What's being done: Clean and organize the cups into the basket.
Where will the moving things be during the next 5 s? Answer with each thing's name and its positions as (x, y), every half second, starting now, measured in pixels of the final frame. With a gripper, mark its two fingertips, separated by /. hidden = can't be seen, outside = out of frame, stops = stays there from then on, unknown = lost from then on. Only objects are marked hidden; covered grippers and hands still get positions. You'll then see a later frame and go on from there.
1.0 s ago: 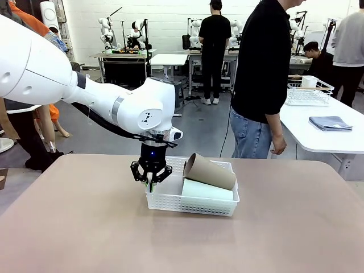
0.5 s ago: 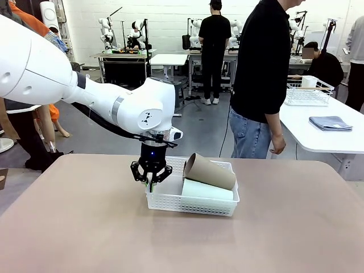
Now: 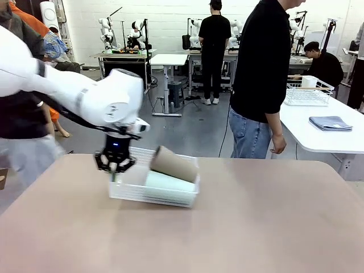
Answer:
white plastic basket: (154, 178) (107, 178) (81, 181) (80, 181) (79, 182) (77, 184) stops
tan cup: (173, 164) (129, 164) (103, 165) (101, 165) (99, 166) (96, 167) stops
mint green cup: (169, 187) (122, 188) (94, 189) (93, 189) (92, 190) (89, 191) stops
robot's left gripper: (116, 181)/(114, 180) (56, 179)/(54, 179) (36, 182)/(34, 182) (38, 183)/(36, 183) (38, 184)/(36, 183) (40, 189)/(27, 187) (42, 188)/(21, 185) (45, 186)/(18, 183) (42, 181)/(14, 177) (32, 175)/(1, 174) (28, 184)/outside

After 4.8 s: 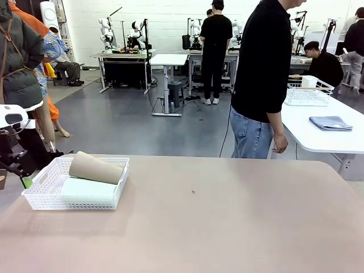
robot's left gripper: (27, 186)/outside (29, 181)/outside (3, 153)/outside outside outside outside outside stops

